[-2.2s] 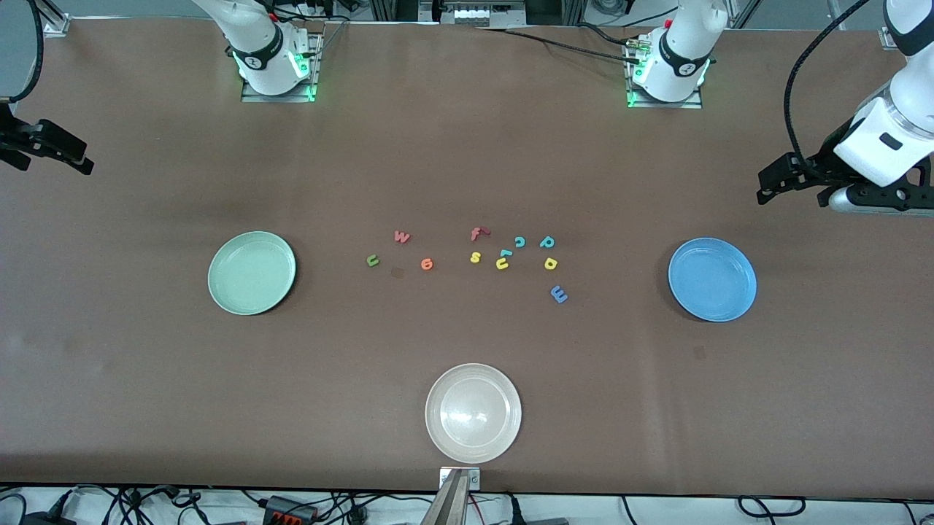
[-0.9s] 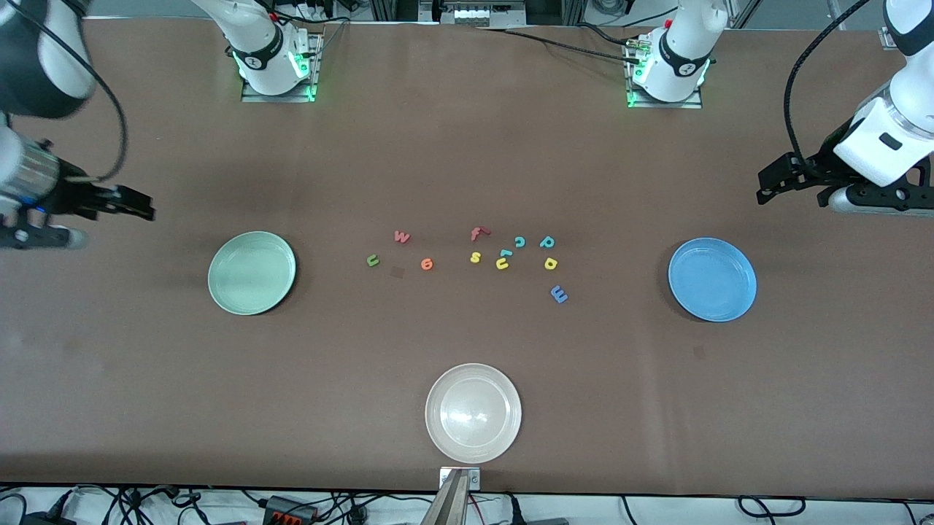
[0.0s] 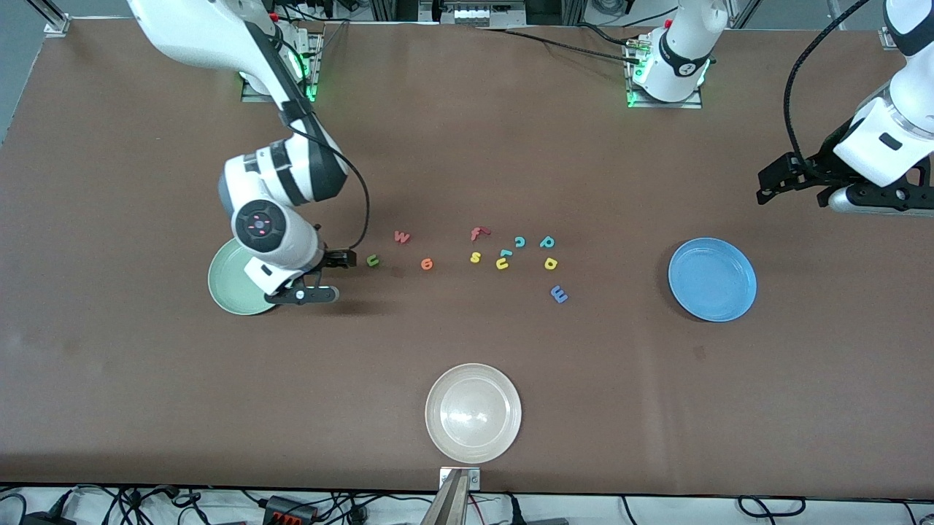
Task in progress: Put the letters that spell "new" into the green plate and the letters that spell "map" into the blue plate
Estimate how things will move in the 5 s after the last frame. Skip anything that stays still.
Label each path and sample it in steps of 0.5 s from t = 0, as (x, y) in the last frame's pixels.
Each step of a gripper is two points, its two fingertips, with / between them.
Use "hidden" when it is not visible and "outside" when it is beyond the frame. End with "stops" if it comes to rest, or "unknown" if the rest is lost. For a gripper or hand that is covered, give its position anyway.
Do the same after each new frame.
robot's left gripper: (760, 200)/(816, 202) (760, 200)/(816, 202) (760, 200)/(816, 202) (760, 199)/(816, 202) (760, 199)/(815, 201) (755, 198)/(811, 201) (752, 197)/(808, 201) (745, 196)/(801, 201) (744, 196)/(800, 201) (712, 198)/(766, 205) (638, 253)/(684, 265)
robot's right gripper: (303, 265)/(344, 265) (332, 257)/(363, 277) (361, 258)/(380, 277) (363, 254)/(378, 271) (364, 255)/(378, 269) (365, 256)/(378, 269) (366, 256)/(378, 269) (371, 257)/(379, 266) (369, 261)/(376, 267) (291, 263)/(301, 269) (240, 262)/(250, 265)

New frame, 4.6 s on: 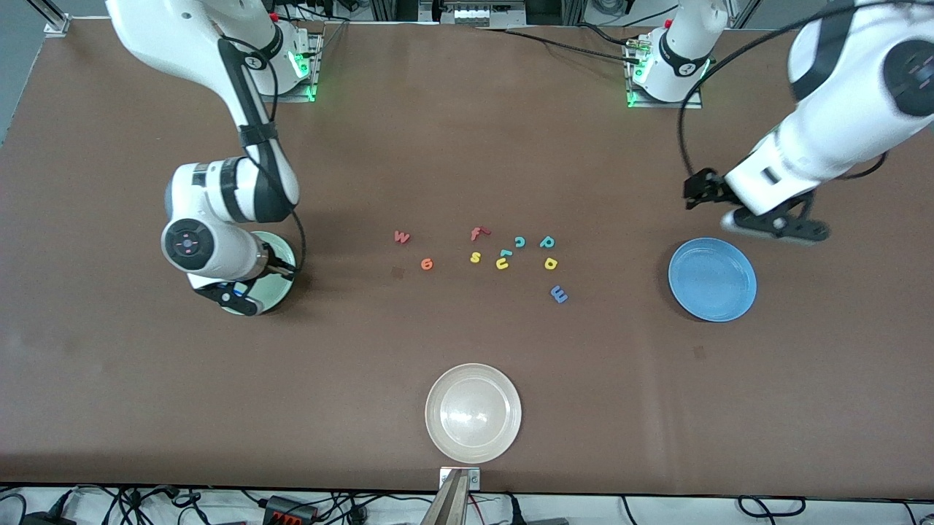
blue letter m: (559, 293) (559, 293) (559, 293) (559, 293) (559, 293) (555, 293) hidden hidden hidden hidden (683, 280)
robot's left gripper: (689, 206)/(741, 215) (621, 266)/(666, 275) (570, 299)/(606, 280) (546, 308)/(577, 287) (546, 310)/(570, 293) (551, 301)/(560, 295) (585, 300)/(596, 295) (672, 294)/(684, 293) (680, 281)/(695, 282) (618, 277)/(657, 275) (557, 271)/(594, 266)
robot's right gripper: (274, 263)/(284, 268) (238, 262)/(249, 265) (236, 267)/(251, 272) (225, 267)/(264, 276) (295, 268)/(335, 267) (359, 269)/(392, 265) (387, 264)/(414, 262) (407, 263)/(429, 260) (413, 262)/(435, 260) stops

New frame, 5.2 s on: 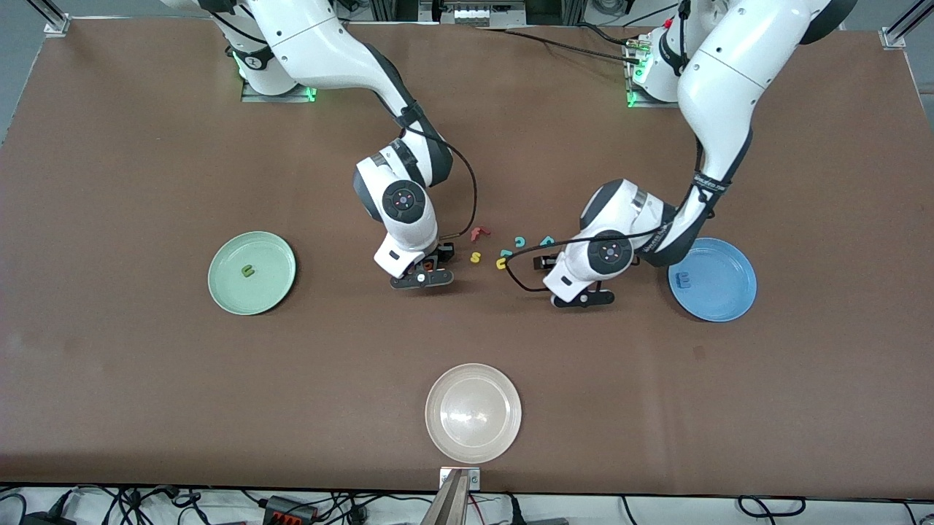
robot's left gripper: (544, 264)/(581, 261) (541, 263)/(568, 262) (547, 264)/(561, 263) (560, 266)/(572, 266) (683, 281)/(696, 284) (695, 276)/(713, 281) (617, 266)/(657, 269) (560, 260)/(597, 254) (550, 265)/(585, 256) (539, 254)/(570, 244) (546, 250)/(563, 244)
robot's right gripper: (417, 266)/(434, 264) (419, 266)/(432, 265) (402, 277)/(413, 277) (289, 281)/(301, 282) (260, 264)/(272, 265) (256, 261)/(268, 261) (244, 264)/(280, 266) (251, 259)/(293, 260) (298, 252)/(338, 244) (333, 256)/(366, 233) (380, 256)/(397, 223)

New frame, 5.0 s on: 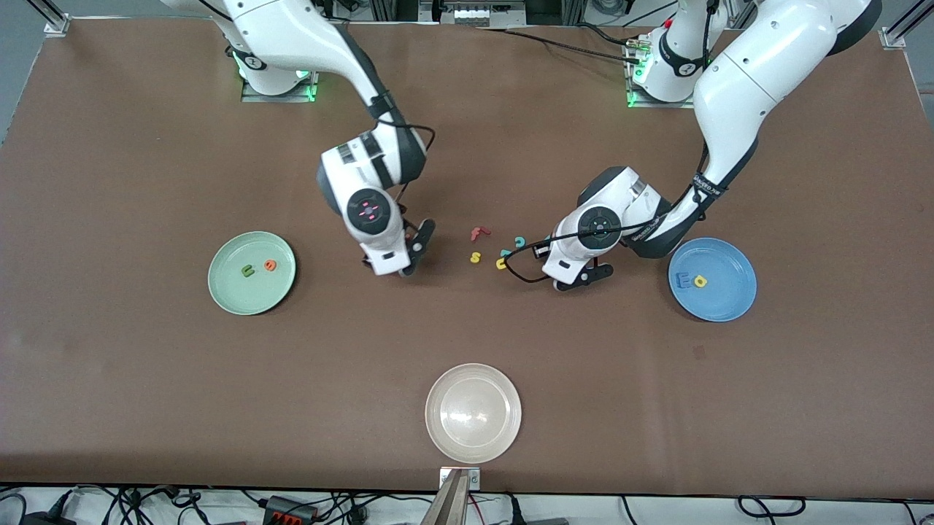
robot's left gripper: (544, 250)/(563, 244) (552, 248)/(561, 245) (552, 250)/(560, 248) (562, 253)/(569, 251) (578, 264)/(603, 266) (577, 260)/(613, 273) (545, 227)/(581, 241) (527, 222)/(560, 234) (534, 228)/(560, 238) (537, 232)/(560, 240) (554, 238)/(564, 242)
robot's right gripper: (376, 258)/(393, 224) (397, 248)/(411, 214) (393, 248)/(405, 215) (396, 245)/(407, 216) (399, 244)/(406, 224) (401, 238)/(404, 229) (344, 246)/(349, 236) (247, 254)/(257, 247) stops

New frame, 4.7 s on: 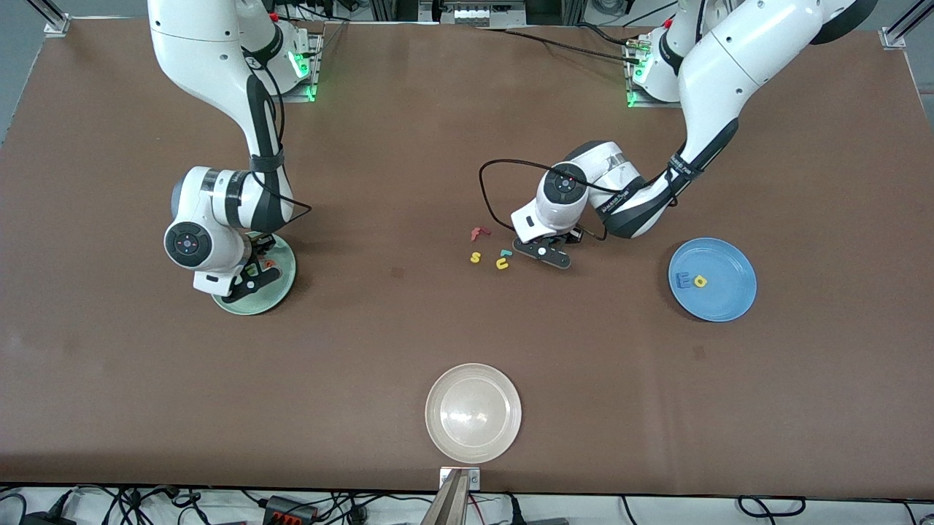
robot's left gripper: (543, 235)/(556, 240) (572, 240)/(583, 243) (665, 253)/(676, 258) (700, 258)/(716, 264) (687, 254)/(728, 271) (695, 238)/(744, 256) (706, 227)/(754, 236) (717, 224)/(770, 229) (727, 212)/(779, 213) stops
robot's right gripper: (251, 257)/(261, 252) (247, 258)/(260, 251) (235, 266)/(272, 252) (208, 260)/(251, 257) (203, 261)/(245, 262) (189, 257)/(235, 266) (59, 230)/(112, 242) outside/(35, 204) outside/(49, 203) (6, 182)/(64, 190) (14, 167)/(72, 175)

